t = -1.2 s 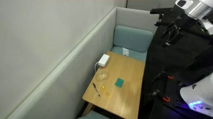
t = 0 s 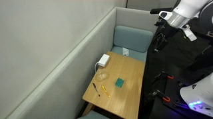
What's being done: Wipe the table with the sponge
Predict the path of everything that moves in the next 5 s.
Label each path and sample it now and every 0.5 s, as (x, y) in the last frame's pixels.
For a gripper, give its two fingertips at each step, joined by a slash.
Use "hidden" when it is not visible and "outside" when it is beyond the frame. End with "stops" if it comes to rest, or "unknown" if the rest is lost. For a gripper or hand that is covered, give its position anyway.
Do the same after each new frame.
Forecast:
green sponge: (119, 83) (119, 83) (119, 83) (119, 83) (119, 83) (119, 83) (119, 83) (119, 82) (119, 82) (120, 79) (122, 75)
black robot gripper: (154, 53)/(151, 44) (142, 61)/(141, 54) (131, 68)/(132, 63) (128, 69)/(130, 64) (122, 74)/(125, 69) (118, 81)/(121, 75) (116, 84)/(121, 79) (116, 85)/(121, 81) (117, 83)/(120, 81) (119, 80)/(121, 78) (120, 77)/(122, 75)

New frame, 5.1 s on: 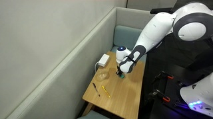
green sponge: (122, 75) (125, 71) (127, 67) (126, 70) (122, 77) (123, 80) (126, 75) (125, 70) (124, 64) (121, 62) (118, 63)
black robot gripper: (120, 76)/(122, 74) (123, 72)/(125, 70) (126, 67)/(128, 66) (124, 70)/(126, 69) (121, 77)/(123, 76) (121, 80)/(123, 79) (124, 76)/(126, 74) (123, 70)/(125, 69) (122, 64)/(124, 63) (119, 62)/(121, 61) (115, 62)/(120, 61)

